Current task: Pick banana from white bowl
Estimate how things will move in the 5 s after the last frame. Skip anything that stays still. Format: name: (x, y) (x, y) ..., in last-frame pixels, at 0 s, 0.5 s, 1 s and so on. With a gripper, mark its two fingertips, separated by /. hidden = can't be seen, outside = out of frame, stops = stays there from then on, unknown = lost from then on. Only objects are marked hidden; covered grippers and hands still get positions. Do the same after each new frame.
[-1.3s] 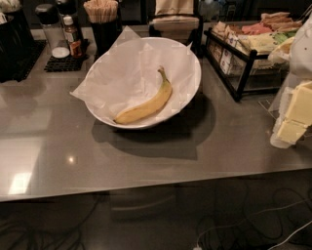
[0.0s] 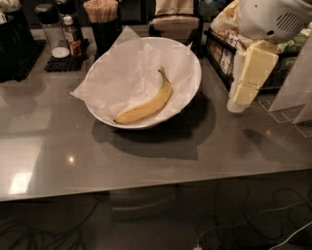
robot gripper: (212, 27)/(235, 110) (189, 23)/(216, 104) (166, 19)/(196, 98) (140, 27)/(174, 94) (128, 32)/(164, 93) (130, 35)/(165, 93) (132, 35)/(166, 92) (131, 53)/(152, 90) (123, 64)/(149, 102) (119, 78)/(143, 113) (117, 93)/(135, 118)

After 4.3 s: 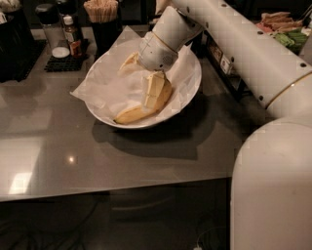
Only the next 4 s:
yellow banana: (149, 104) (148, 103) (147, 102) (147, 102) (153, 92) (152, 71) (146, 58) (141, 61) (146, 88)
white bowl with paper liner: (143, 83) (143, 83) (143, 83) (142, 82) (148, 83) stops
robot gripper: (119, 74)/(146, 111) (117, 88)/(137, 116) (119, 98)/(132, 118) (126, 102)/(132, 117) (136, 87)/(139, 103) (140, 52)/(141, 72) (138, 33)/(139, 56) (134, 34)/(134, 59) (134, 60)/(130, 86)

